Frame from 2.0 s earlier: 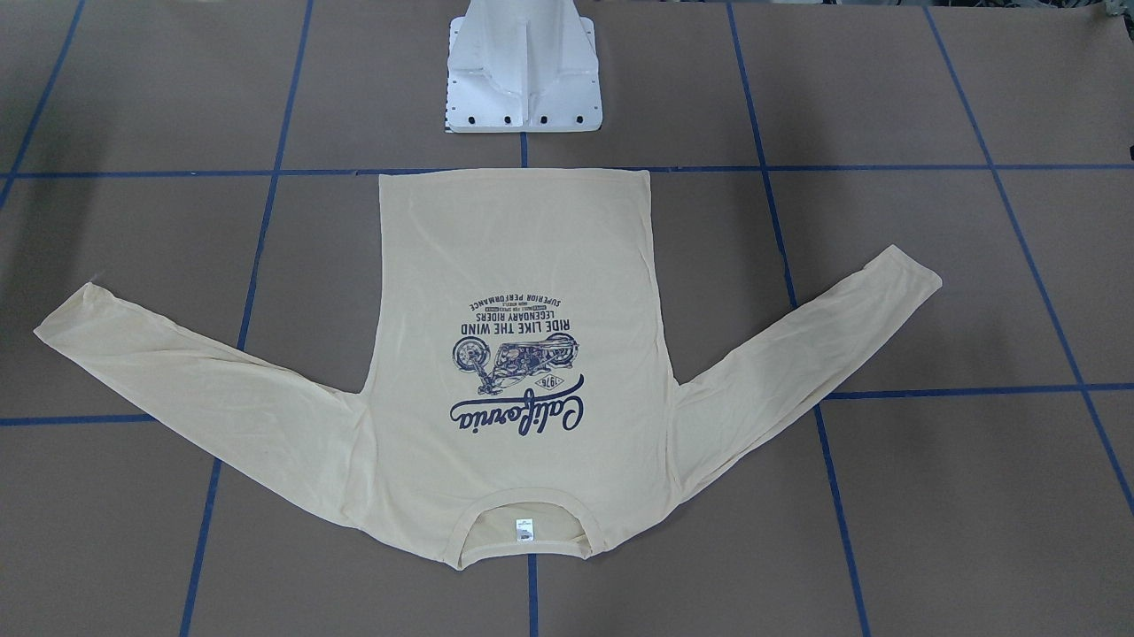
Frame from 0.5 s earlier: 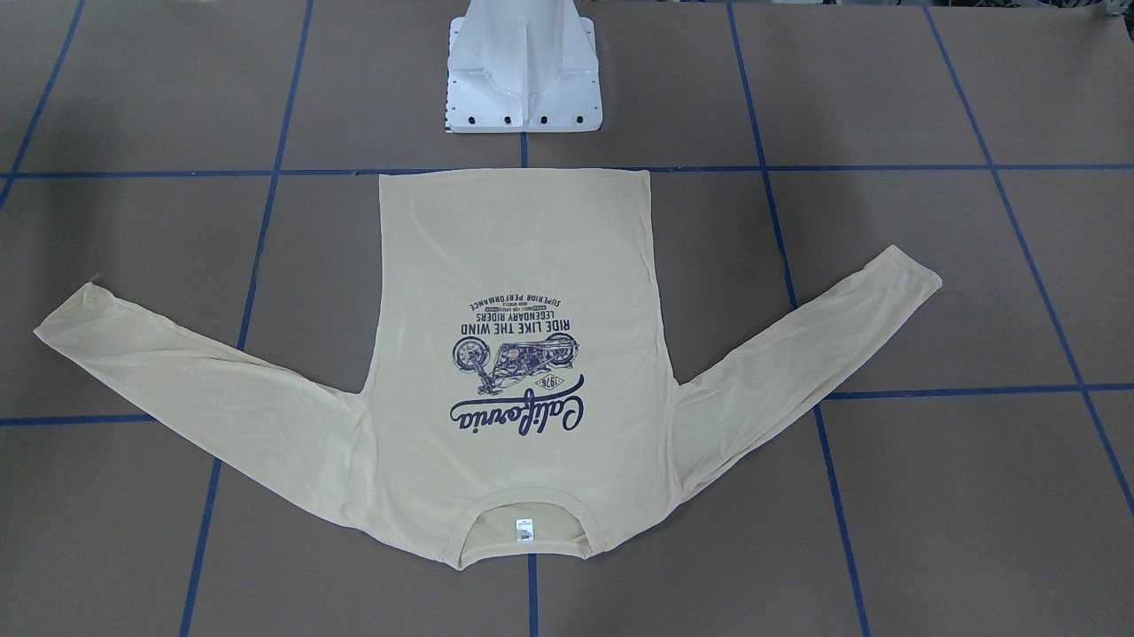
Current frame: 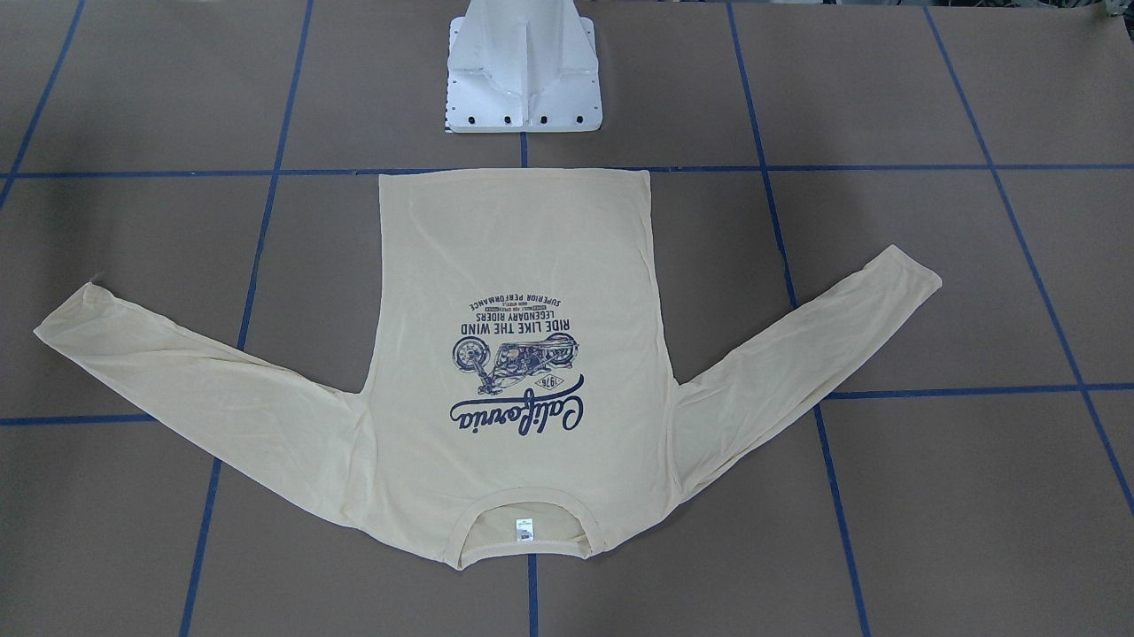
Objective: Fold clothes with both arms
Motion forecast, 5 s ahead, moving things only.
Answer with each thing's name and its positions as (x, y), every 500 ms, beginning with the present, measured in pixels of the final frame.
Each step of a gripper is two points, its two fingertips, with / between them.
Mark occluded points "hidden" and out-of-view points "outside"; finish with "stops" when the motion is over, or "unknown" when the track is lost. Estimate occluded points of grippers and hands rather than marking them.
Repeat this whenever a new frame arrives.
robot's right gripper: outside outside (3, 282)/outside (38, 313)/outside (52, 326)/(8, 330) (58, 335)/(20, 339) (58, 336)/(23, 339) (57, 334)/(24, 337) (54, 334)/(28, 336) (52, 335)/(34, 336) (49, 335)/(49, 335)

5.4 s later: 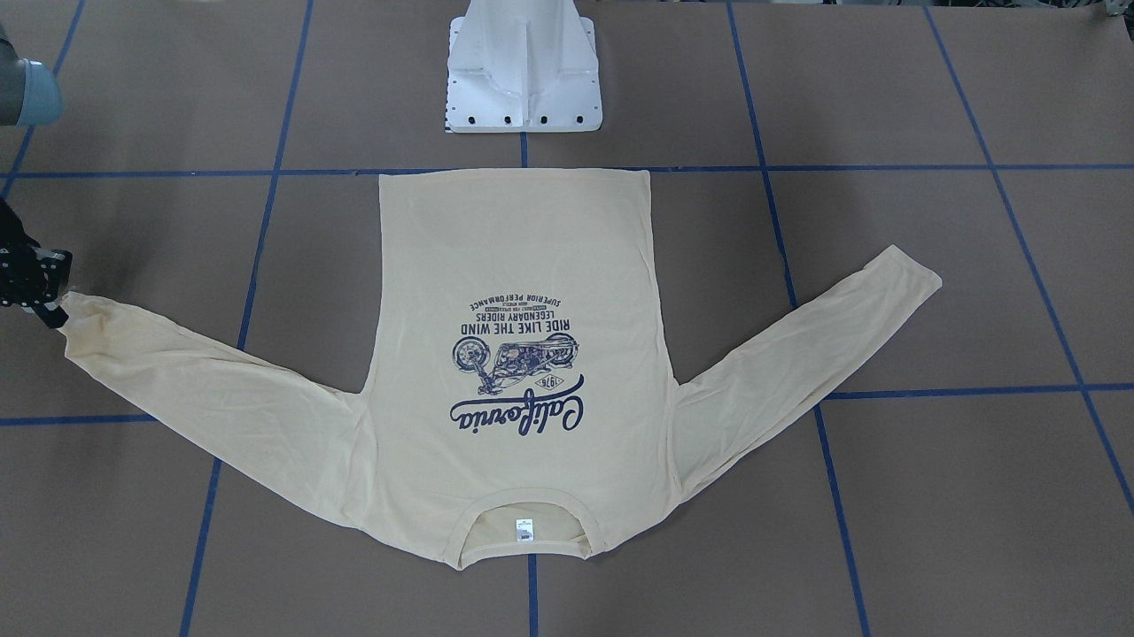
cream long-sleeve printed shirt: (510, 377) (523, 377) (536, 377) (544, 374) (552, 371) stops
robot's left gripper: outside outside outside outside outside outside outside outside/(1098, 209) (1056, 260)/(980, 232) (994, 259)/(929, 241) (955, 267)/(897, 254)
robot's right gripper: (62, 326)/(62, 326) (126, 339)/(126, 339) (352, 378)/(352, 378) (563, 391)/(563, 391) (674, 388)/(674, 388) (734, 381)/(716, 377) (759, 405)/(678, 389) (640, 435)/(542, 426) (328, 388)/(229, 398) (100, 301)/(0, 319) (19, 255)/outside

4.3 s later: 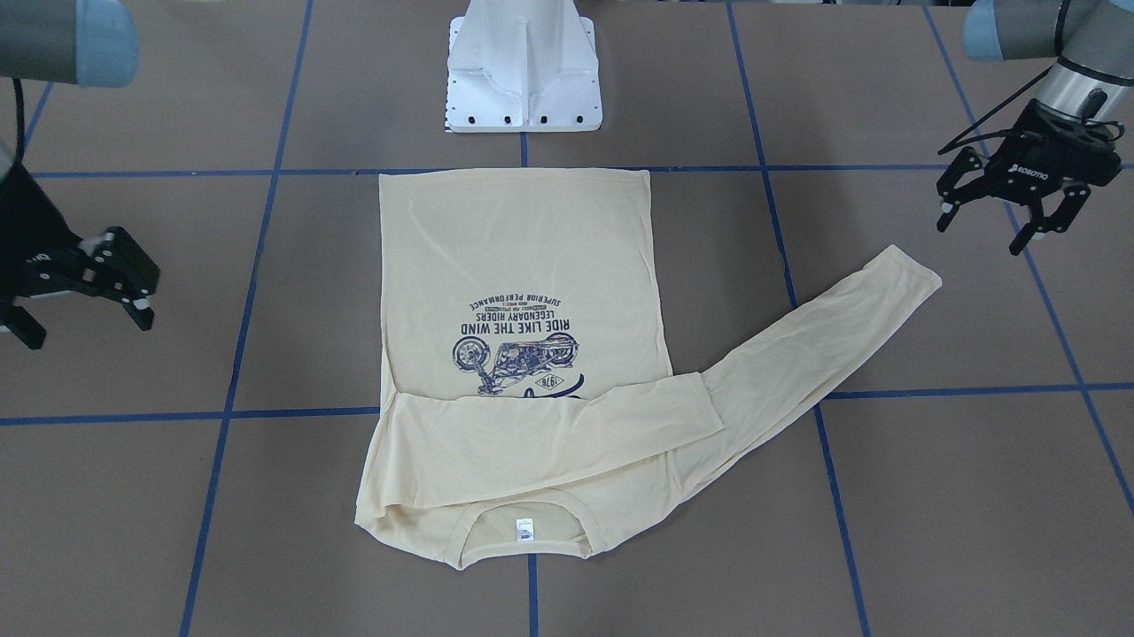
cream long-sleeve printed shirt: (556, 370) (556, 370) (556, 370) (556, 370) (556, 370) (556, 370) (555, 370) (551, 370) (543, 371) (534, 373) (529, 373)
robot's left gripper: (1009, 253)/(941, 231) (968, 267)/(908, 254) (931, 264)/(880, 251) (912, 262)/(875, 252) (906, 260)/(876, 252) (896, 259)/(895, 259) (884, 252)/(883, 251) (831, 257)/(831, 257) (717, 284)/(717, 284) (597, 318)/(596, 318) (459, 377)/(459, 377)
robot's right gripper: (147, 325)/(46, 343) (35, 264)/outside (6, 248)/outside stops

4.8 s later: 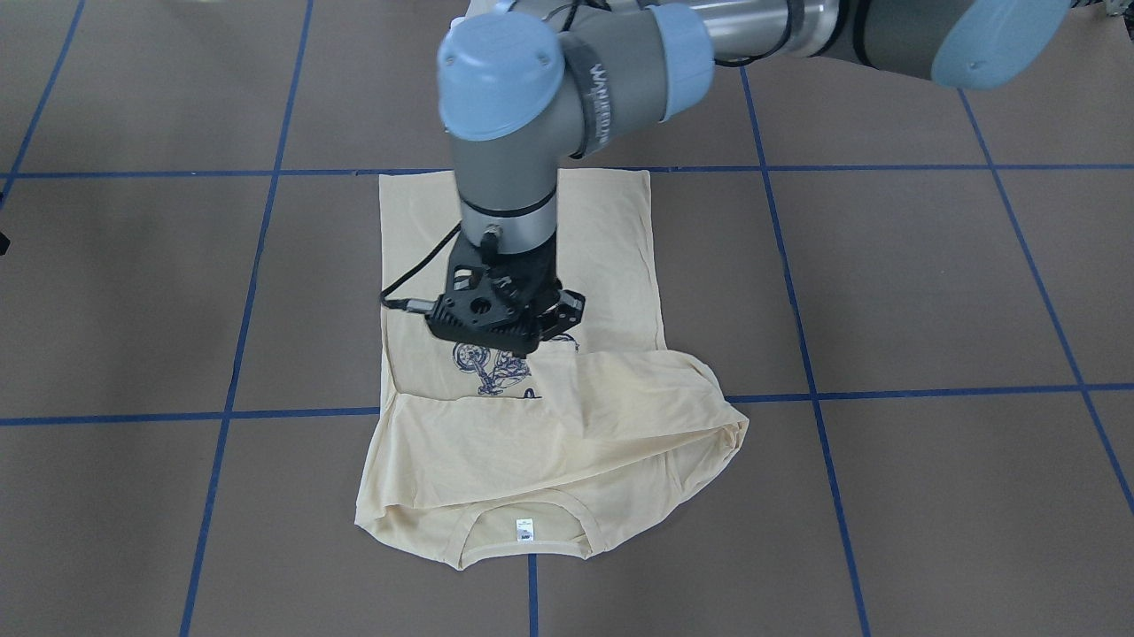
robot's left gripper: (525, 351)/(524, 351) (415, 382)/(413, 382) (410, 364)/(337, 359) (506, 337)/(432, 325) (661, 247)/(596, 228) (699, 199)/(642, 185) (681, 178)/(635, 172) (660, 179)/(643, 177) (651, 178)/(635, 176) (653, 180)/(637, 179) (647, 179)/(646, 179)
robot's right gripper: (3, 252)/outside (3, 252)/outside (12, 254)/outside (163, 242)/(83, 256) (325, 205)/(257, 213) (373, 182)/(313, 185) stops

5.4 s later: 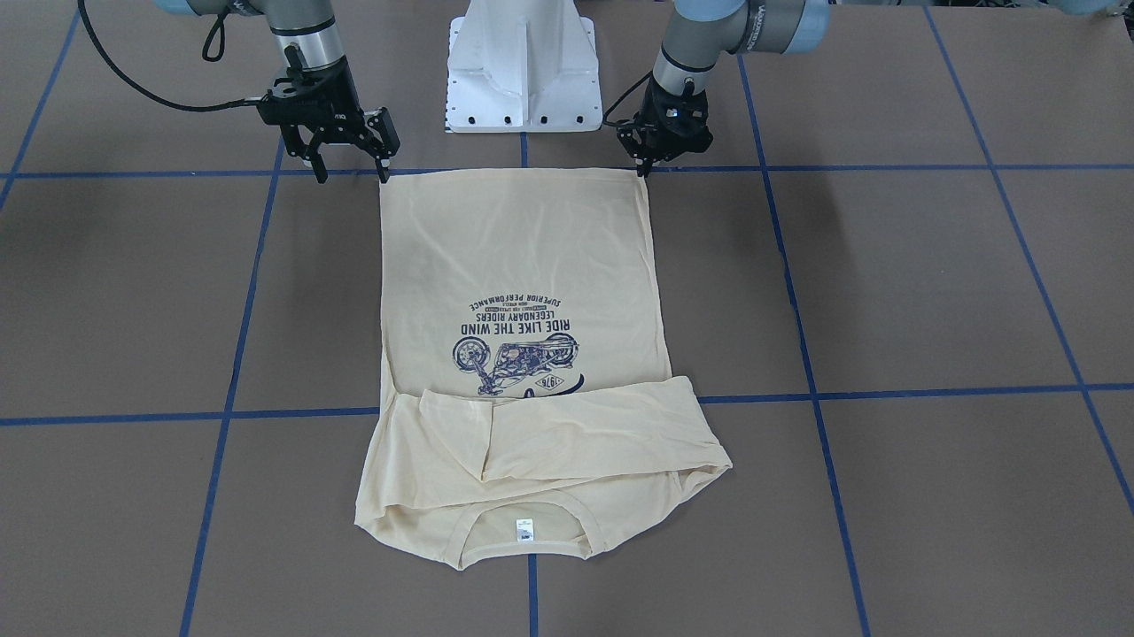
cream long-sleeve printed shirt: (528, 373) (528, 373) (528, 373) (528, 373) (528, 373) (528, 366) (532, 305) (535, 244) (534, 258) (533, 276) (536, 288)
robot's left gripper: (642, 175)/(641, 175) (639, 171)/(638, 171) (637, 168)/(636, 168) (637, 168)/(636, 168) (636, 166)/(635, 166) (635, 164)/(634, 163) (632, 134)/(631, 134) (651, 25)/(650, 25) (651, 33)/(649, 33) (660, 130)/(659, 129) (688, 162)/(686, 161)
robot's right gripper: (385, 182)/(328, 183) (392, 185)/(353, 185) (402, 185)/(374, 185) (400, 188)/(374, 188) (395, 190)/(380, 190) (389, 190)/(385, 190) (393, 164)/(392, 164) (378, 48)/(377, 48) (376, 42)/(375, 42) (386, 128)/(385, 128) (383, 178)/(382, 178)

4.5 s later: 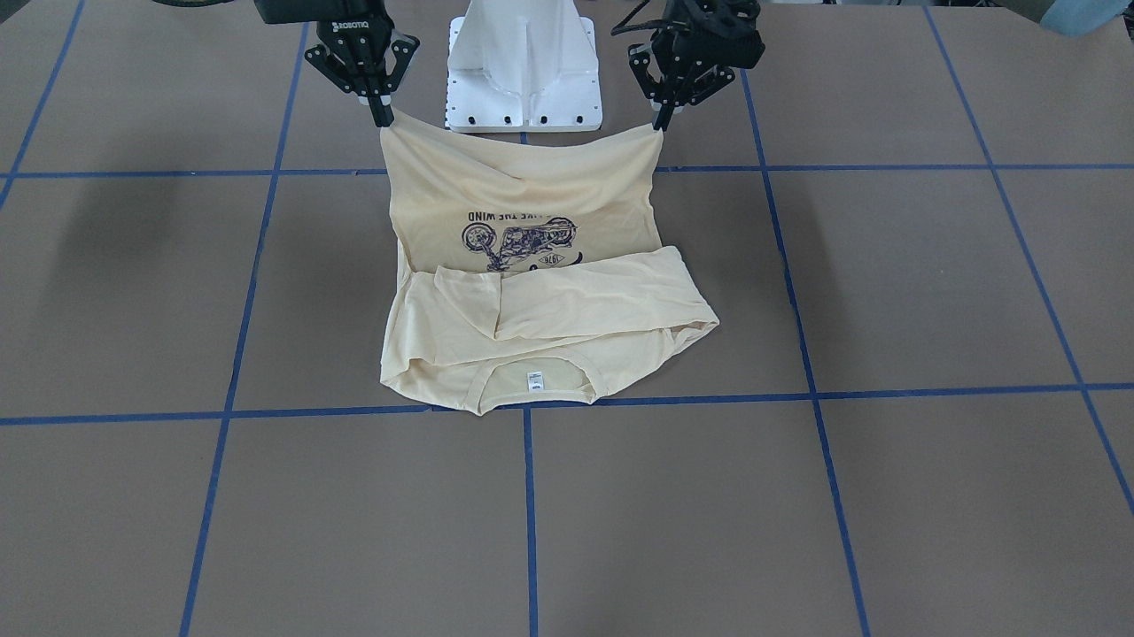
cream long-sleeve printed shirt: (533, 276) (536, 288) (538, 300) (540, 311) stops
robot's left gripper: (659, 128)/(658, 128) (687, 160)/(685, 160) (697, 214)/(695, 214) (696, 301)/(695, 301) (719, 329)/(717, 329) (739, 330)/(710, 327) (739, 288)/(673, 276) (694, 239)/(637, 230) (668, 217)/(618, 211) (665, 221)/(621, 216) (655, 219)/(623, 216)
robot's right gripper: (387, 126)/(386, 126) (382, 175)/(381, 175) (391, 256)/(390, 256) (402, 325)/(401, 324) (409, 365)/(407, 365) (425, 370)/(381, 365) (360, 344)/(284, 345) (243, 346)/(160, 355) (219, 345)/(135, 354) stops

